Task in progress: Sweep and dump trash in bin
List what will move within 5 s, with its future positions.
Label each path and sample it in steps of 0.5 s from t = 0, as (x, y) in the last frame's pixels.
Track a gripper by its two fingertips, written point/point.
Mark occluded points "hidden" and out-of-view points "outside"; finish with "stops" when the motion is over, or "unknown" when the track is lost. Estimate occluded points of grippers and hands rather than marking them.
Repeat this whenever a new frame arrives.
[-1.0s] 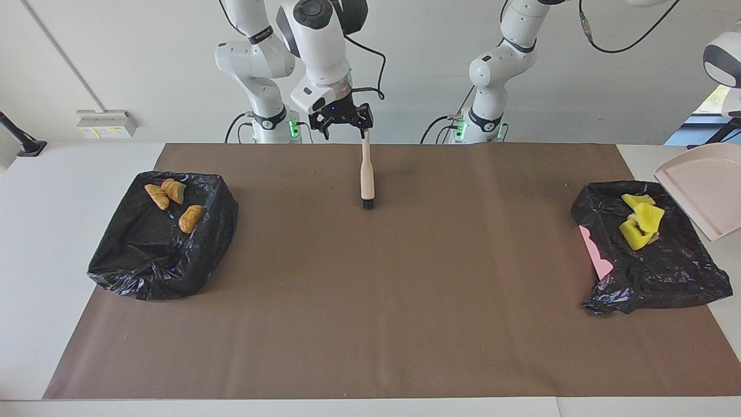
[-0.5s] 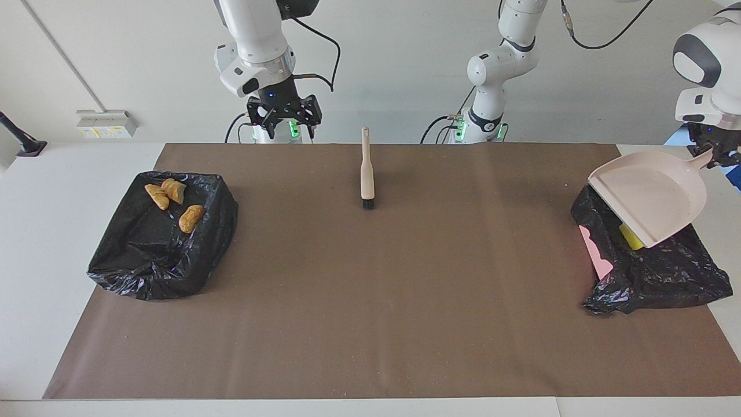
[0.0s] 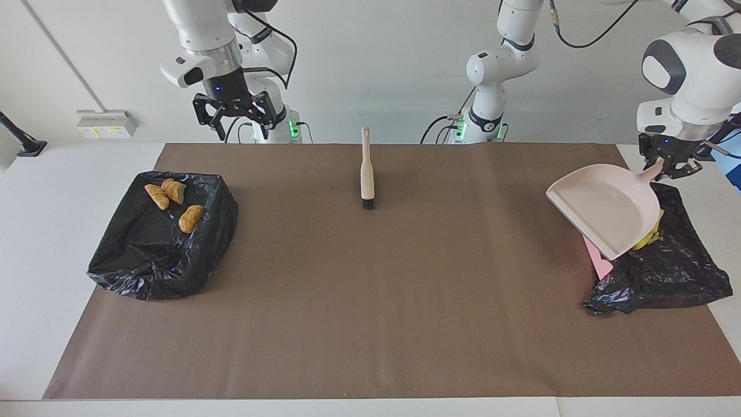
pale pink dustpan: (606, 206) (533, 235) (428, 270) (399, 276) (378, 284) (371, 285) stops
robot's left gripper: (616, 176)/(626, 183) (505, 211)/(515, 216) (421, 225)/(432, 228) (388, 230)/(399, 231) (371, 239)/(382, 239) (362, 240)/(381, 241) (365, 236)/(398, 237) (429, 200)/(465, 200) (495, 166)/(535, 167) (547, 134)/(590, 137) (566, 133)/(610, 136)
robot's right gripper: (202, 138)/(243, 138) (161, 146)/(202, 147) (161, 135)/(203, 136) stops

